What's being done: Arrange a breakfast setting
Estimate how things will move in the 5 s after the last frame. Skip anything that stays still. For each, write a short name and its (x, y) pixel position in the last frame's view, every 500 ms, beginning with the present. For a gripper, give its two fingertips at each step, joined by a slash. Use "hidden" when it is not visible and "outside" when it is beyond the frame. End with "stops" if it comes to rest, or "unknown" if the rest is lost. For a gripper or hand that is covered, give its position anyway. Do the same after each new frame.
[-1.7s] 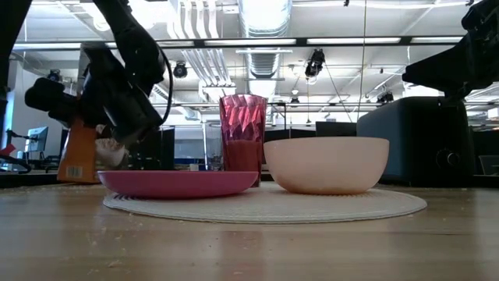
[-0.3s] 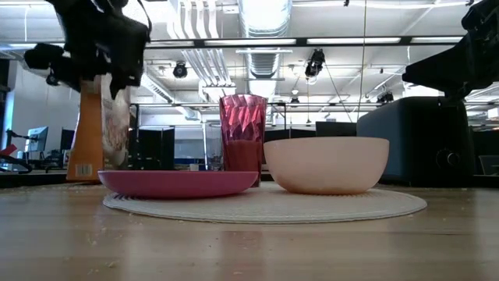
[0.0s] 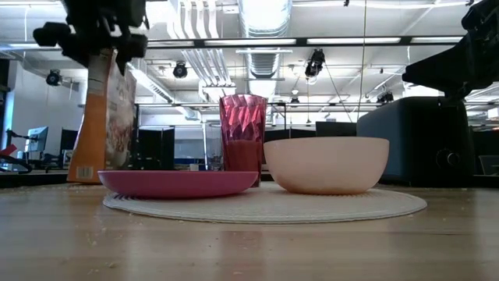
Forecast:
robot's left gripper: (98, 73)/(122, 75) (111, 47)/(134, 49) (132, 32)/(154, 33) (158, 17)/(177, 17) (167, 26)/(185, 27) (191, 44)/(210, 47) (220, 69)/(238, 74) (218, 77)/(227, 72) (180, 66)/(186, 62) (168, 57)/(173, 52) (168, 58)/(173, 52)

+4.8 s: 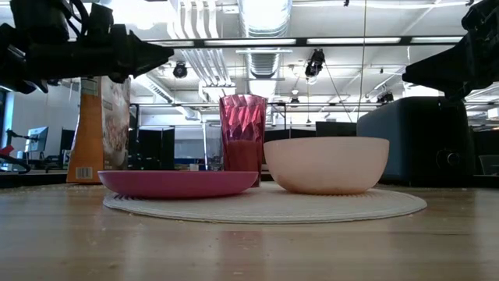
robot's left gripper: (168, 58)/(173, 52) (168, 58)/(173, 52) (168, 58)/(173, 54) (166, 61)/(173, 58) (166, 61)/(173, 58) (166, 62)/(173, 59) (167, 66)/(174, 63) (167, 66)/(174, 63) (167, 66)/(174, 63) (167, 66)/(174, 64) (167, 70)/(174, 68)
robot's right gripper: (408, 70)/(406, 75) (407, 69)/(405, 73) (398, 64)/(398, 70) (380, 53)/(385, 58) (398, 55)/(407, 60) (406, 51)/(419, 59) (405, 60)/(419, 65) (400, 74)/(415, 76) (399, 87)/(414, 88) (396, 92)/(411, 91) (403, 103)/(416, 101)

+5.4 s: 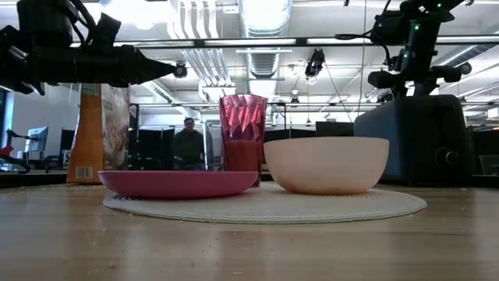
bagel half: hidden hidden hidden hidden hidden hidden (392, 83) (355, 64) (311, 41) (274, 36) (253, 57)
robot's right gripper: (397, 101)/(408, 100) (397, 99)/(408, 98) (396, 97)/(406, 97) (396, 104)/(405, 103) (399, 104)/(402, 104) (399, 100)/(401, 100) (395, 70)/(397, 70) (365, 39)/(367, 40) (323, 12)/(323, 14) (293, 3)/(293, 5) (273, 12)/(273, 14)

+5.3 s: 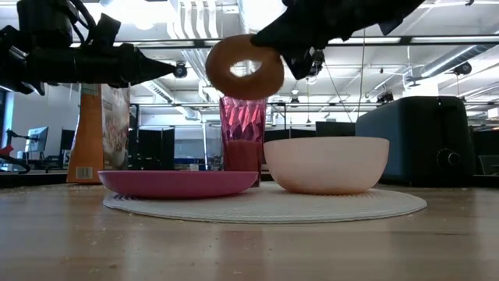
bagel half: (245, 67) (228, 80) (220, 95) (218, 130) (166, 162) hidden hidden hidden hidden hidden hidden
robot's left gripper: (168, 71)/(174, 69) (168, 71)/(174, 68) (168, 73)/(174, 70) (168, 73)/(174, 70) (168, 73)/(174, 70) (168, 73)/(174, 70) (172, 61)/(179, 56) (190, 63)/(197, 59) (197, 41)/(186, 28) (191, 31)/(171, 11) (190, 35)/(171, 12)
robot's right gripper: (265, 23)/(265, 25) (248, 38)/(248, 39) (244, 53)/(243, 54) (242, 49)/(241, 51) (241, 48)/(241, 49) (243, 37)/(244, 43) (260, 30)/(263, 38) (274, 47)/(280, 59) (291, 35)/(295, 51) (305, 33)/(308, 51) outside/(345, 19)

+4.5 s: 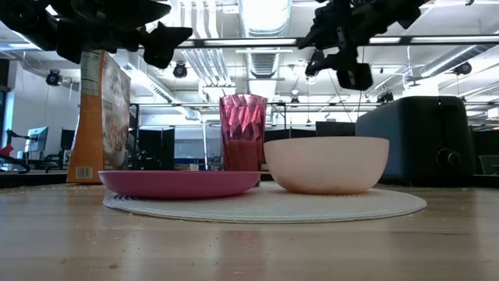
robot's left gripper: (191, 31)/(171, 11) (190, 35)/(171, 12) (194, 43)/(179, 22) (196, 36)/(183, 16) (198, 42)/(189, 23) (198, 41)/(190, 22) (198, 36)/(190, 17) stops
robot's right gripper: (305, 33)/(308, 51) outside/(345, 19) outside outside outside outside outside outside outside outside outside

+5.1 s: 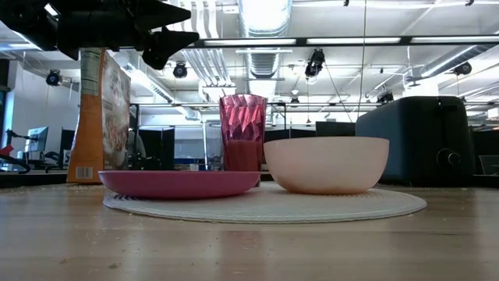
small dark red jar: hidden hidden hidden hidden hidden hidden (378, 14) (349, 66) (325, 86) (303, 99) (292, 120)
robot's right gripper: outside outside outside outside outside outside outside (347, 49)/(360, 54) (318, 76)/(327, 81) (307, 78)/(310, 84) (297, 94)/(300, 100)

